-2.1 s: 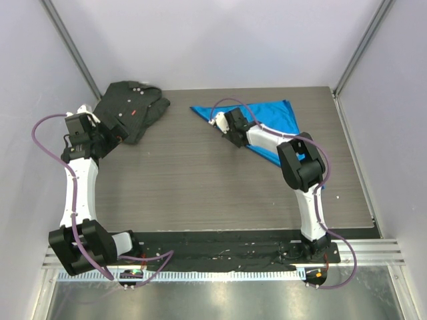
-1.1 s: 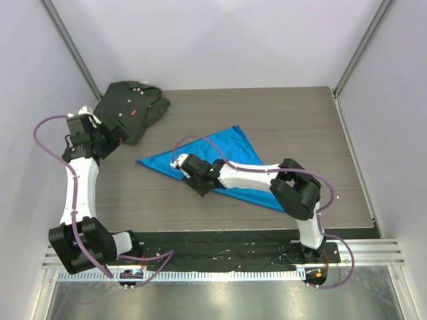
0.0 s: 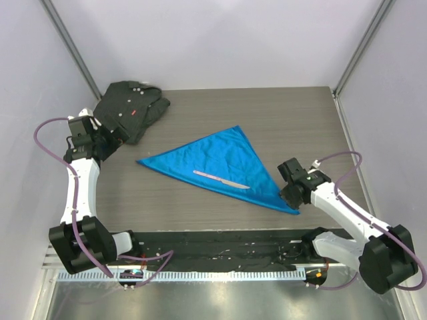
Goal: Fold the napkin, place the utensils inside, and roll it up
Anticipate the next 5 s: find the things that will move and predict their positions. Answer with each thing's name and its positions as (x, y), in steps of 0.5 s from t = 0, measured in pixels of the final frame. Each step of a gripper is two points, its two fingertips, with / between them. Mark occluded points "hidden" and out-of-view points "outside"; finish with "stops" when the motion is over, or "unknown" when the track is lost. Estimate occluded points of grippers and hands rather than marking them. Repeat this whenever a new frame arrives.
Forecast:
blue cloth napkin: (223, 167) (223, 167) (223, 167) (223, 167) (223, 167) (219, 165) (213, 165) stops
robot's left gripper: (116, 148)/(131, 133) (116, 148)/(132, 133) (116, 148)/(132, 133) (116, 148)/(132, 133) (117, 148)/(132, 133) (117, 148)/(132, 132) (118, 148)/(133, 133) (118, 149)/(133, 134) (118, 149)/(133, 134) (119, 153)/(135, 138) (128, 170)/(137, 155)
robot's right gripper: (283, 199)/(288, 204) (289, 206)/(296, 215) (290, 208)/(296, 217) (290, 211)/(294, 216) (291, 212)/(292, 212) (280, 191)/(280, 191) (239, 170)/(239, 170) (210, 173)/(210, 173) (204, 178)/(205, 178) (191, 169)/(205, 168) (222, 148)/(234, 150)

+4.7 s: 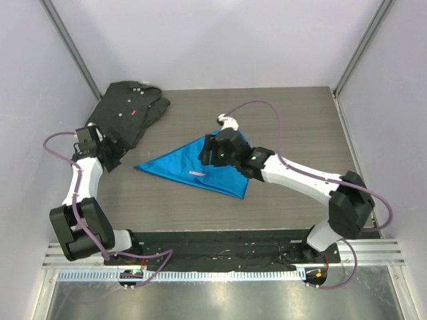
blue cloth napkin: (211, 165) (211, 165) (211, 165) (211, 165) (211, 165) (215, 164) (219, 163) (222, 163) stops
robot's left gripper: (121, 161)/(134, 146) (132, 171)/(138, 160) (134, 169)/(138, 162) (136, 172)/(140, 165) (138, 168)/(139, 167) (152, 160)/(152, 160) (194, 157)/(194, 157) (227, 170)/(227, 170) (237, 177)/(237, 177) (239, 185)/(239, 185) (237, 185)/(251, 184)
robot's right gripper: (200, 156)/(213, 156) (224, 148)/(236, 150) (223, 148)/(234, 150) (222, 148)/(233, 150) (223, 150)/(234, 152) (226, 155)/(237, 157) (228, 155)/(239, 158) (231, 157)/(242, 160) stops

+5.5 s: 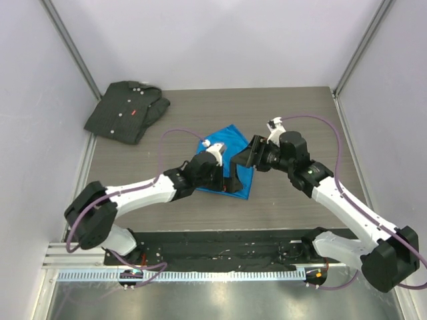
robot's left gripper: (222, 182)/(241, 185) (181, 178)/(202, 175) (174, 181)/(193, 174) (176, 183)/(194, 176) (181, 186)/(197, 178) (190, 182)/(199, 177) (189, 183)/(196, 180) (195, 183)/(195, 183) (196, 186)/(196, 186) (193, 189)/(193, 189) (192, 188)/(192, 188)
robot's right gripper: (235, 158)/(246, 161) (249, 173)/(262, 178) (247, 182)/(258, 187) (241, 184)/(251, 188) (245, 187)/(248, 188) (246, 187)/(247, 188) (246, 187)/(247, 188) (246, 187)/(249, 188) (239, 173)/(253, 172) (211, 190)/(225, 178) (198, 196)/(210, 182)

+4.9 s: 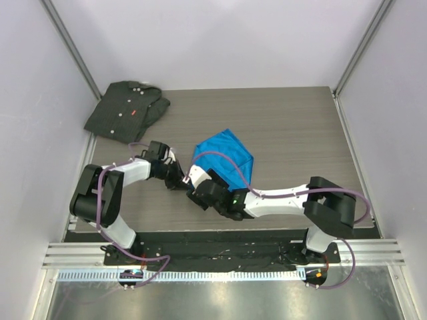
blue cloth napkin: (223, 166) (222, 167) (221, 168) (221, 169) (221, 171) (222, 174) stops
robot's left gripper: (192, 188)/(192, 188) (191, 187)/(191, 187) (191, 187)/(191, 187) (181, 187)/(193, 178) (165, 188)/(179, 179) (170, 186)/(186, 182) (175, 192)/(193, 192) (180, 188)/(196, 191) (180, 190)/(198, 195) (178, 188)/(194, 191) (181, 186)/(192, 188)
robot's right gripper: (200, 195)/(213, 181) (200, 197)/(211, 183) (208, 192)/(215, 184) (210, 192)/(210, 192) (208, 198)/(208, 198) stops

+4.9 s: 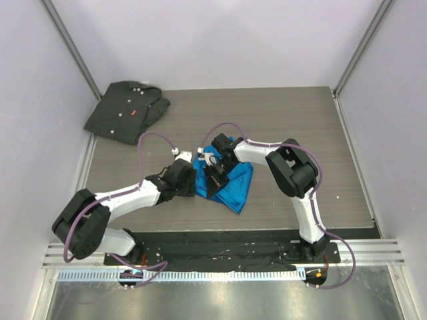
robot's left gripper: (180, 187)/(192, 188) (182, 185)/(192, 186) (183, 185)/(192, 186) (181, 183)/(195, 184) (185, 181)/(197, 182) (185, 182)/(198, 183) (185, 184)/(198, 186) (187, 185)/(195, 186) (191, 185)/(192, 185) stops
robot's right gripper: (209, 198)/(209, 198) (209, 198)/(209, 198) (209, 198)/(209, 198) (209, 199)/(209, 199) (209, 199)/(209, 199) (209, 199)/(209, 199) (209, 199)/(210, 199) (209, 199)/(209, 199) (209, 199)/(209, 199) (208, 196)/(211, 196) (213, 189)/(221, 186)

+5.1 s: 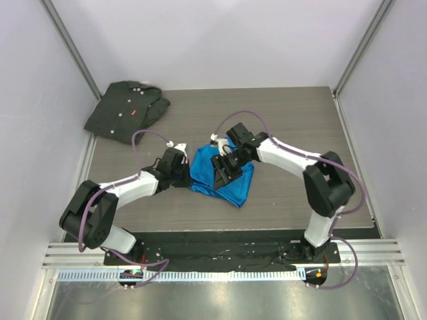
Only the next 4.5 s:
blue cloth napkin: (222, 172) (221, 172) (221, 172) (220, 173) (217, 178) (212, 181) (213, 179) stops
robot's left gripper: (192, 182)/(192, 182) (192, 182)/(192, 182) (192, 182)/(192, 182) (192, 182)/(192, 182) (187, 189)/(187, 189) (183, 193)/(183, 193) stops
robot's right gripper: (214, 189)/(222, 185) (225, 207)/(233, 201) (225, 205)/(234, 197) (229, 204)/(231, 203) (224, 214)/(224, 214) (223, 211)/(223, 211) (226, 207)/(226, 207) (215, 186)/(218, 185) (204, 200)/(205, 199) (205, 198)/(206, 198)

